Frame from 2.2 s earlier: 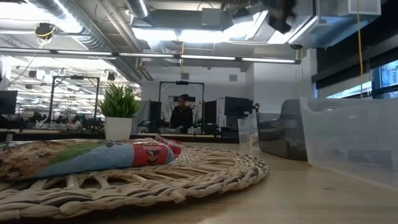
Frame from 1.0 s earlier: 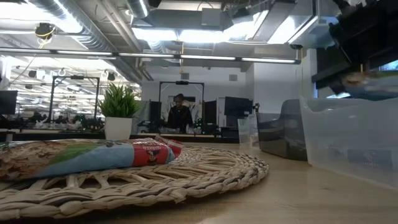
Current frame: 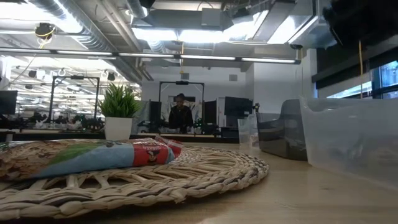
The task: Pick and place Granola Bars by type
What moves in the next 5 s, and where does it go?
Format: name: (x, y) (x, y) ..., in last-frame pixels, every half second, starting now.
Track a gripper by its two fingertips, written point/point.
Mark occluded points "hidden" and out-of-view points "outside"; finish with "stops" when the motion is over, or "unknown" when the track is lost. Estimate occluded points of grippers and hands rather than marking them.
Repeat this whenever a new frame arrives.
robot's left gripper: outside (185, 14)/outside (149, 95)/(164, 86) (125, 126)/(150, 120) (125, 124)/(148, 117) (121, 125)/(154, 113) (127, 124)/(166, 106) (125, 150)/(157, 148) (117, 163)/(143, 167) (122, 165)/(137, 168) (118, 152)/(127, 152)
robot's right gripper: outside (364, 41)/(376, 61) (365, 33)/(365, 51) (359, 39)/(354, 54) (361, 42)/(356, 56) (361, 42)/(356, 56) (361, 42)/(356, 56) (361, 42)/(355, 56) (356, 43)/(351, 56) stops

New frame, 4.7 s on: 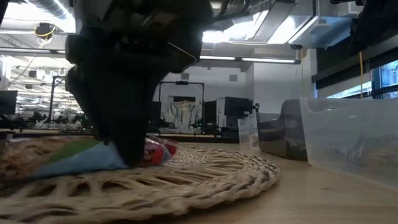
blue and red Quaker granola bar: (84, 157) hidden hidden hidden hidden hidden hidden hidden hidden hidden (269, 96)
robot's left gripper: (122, 158)/(134, 160) (143, 117)/(152, 112) outside outside outside outside outside outside outside (215, 9)/outside (184, 85)/(198, 73)
robot's right gripper: (356, 43)/(351, 56) (355, 40)/(350, 54) outside outside outside outside outside outside outside (265, 64)/(270, 68) (266, 106)/(272, 107)

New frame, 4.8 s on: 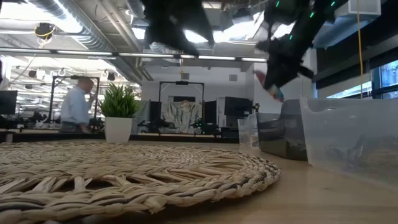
blue and red Quaker granola bar: (270, 86) (269, 106) hidden hidden hidden hidden hidden hidden hidden hidden hidden
robot's left gripper: (199, 54)/(213, 41) (165, 109)/(179, 102) (165, 108)/(179, 103) (161, 113)/(177, 107) (154, 120)/(169, 115) (151, 123)/(168, 115) (152, 122)/(171, 115) (154, 120)/(167, 116) (135, 124)/(148, 123) (133, 104)/(140, 99) (170, 0)/outside
robot's right gripper: (265, 87)/(270, 89) (267, 114)/(273, 115) (264, 112)/(270, 114) (265, 91)/(274, 95) (285, 22)/(288, 36) (298, 7)/(298, 24) (300, 9)/(299, 26) outside/(299, 13) outside outside outside

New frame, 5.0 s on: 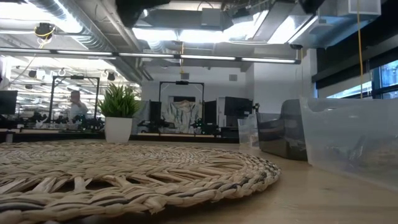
robot's left gripper: (170, 0)/outside (134, 41)/(130, 20) (120, 43)/(118, 32) (120, 48)/(119, 41) (116, 66)/(115, 59) (109, 65)/(108, 58) stops
robot's right gripper: outside outside outside/(320, 13) (340, 8)/(325, 25) (339, 17)/(326, 33) (339, 19)/(326, 34) (337, 22)/(324, 36) (317, 42)/(311, 51) (306, 59)/(304, 66) stops

